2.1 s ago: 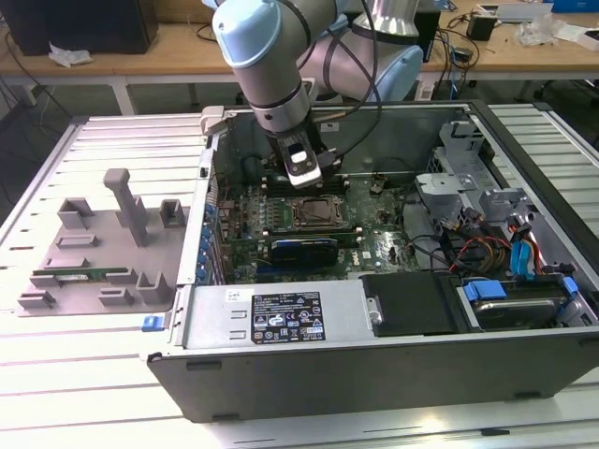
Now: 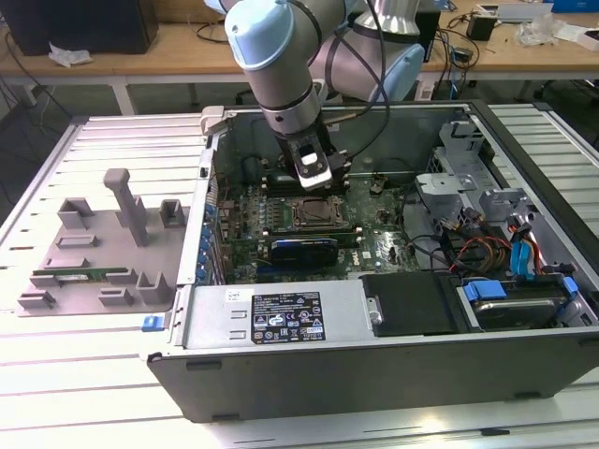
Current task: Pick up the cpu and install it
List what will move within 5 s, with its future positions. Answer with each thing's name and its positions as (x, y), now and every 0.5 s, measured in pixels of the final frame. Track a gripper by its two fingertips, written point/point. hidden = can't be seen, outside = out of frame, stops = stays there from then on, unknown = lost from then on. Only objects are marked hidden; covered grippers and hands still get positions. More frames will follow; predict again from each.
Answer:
gripper: (327, 195)/(326, 195) (327, 195)/(326, 195) (327, 193)/(327, 193) (327, 187)/(327, 187) (328, 181)/(328, 181) (328, 181)/(328, 181) (327, 188)/(326, 188) (324, 197)/(324, 197) (323, 199)/(322, 199) (316, 201)/(315, 201) (316, 200)/(315, 200)

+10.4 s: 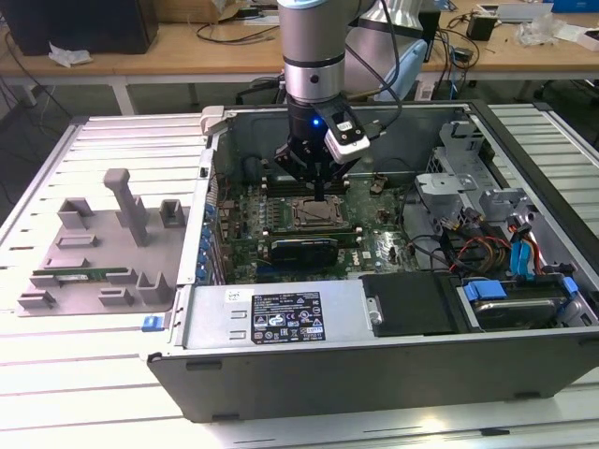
gripper: (321, 199)/(320, 199) (321, 200)/(320, 200) (322, 209)/(322, 209) (323, 216)/(323, 216) (324, 220)/(323, 220) stops

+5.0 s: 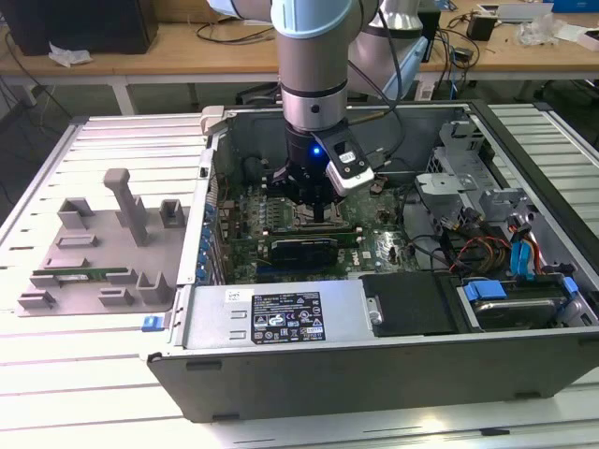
gripper: (320, 220)/(319, 220) (316, 221)/(316, 221) (314, 223)/(314, 223) (311, 224)/(311, 224) (305, 225)/(305, 225) (301, 225)/(301, 225) (296, 225)/(295, 225) stops

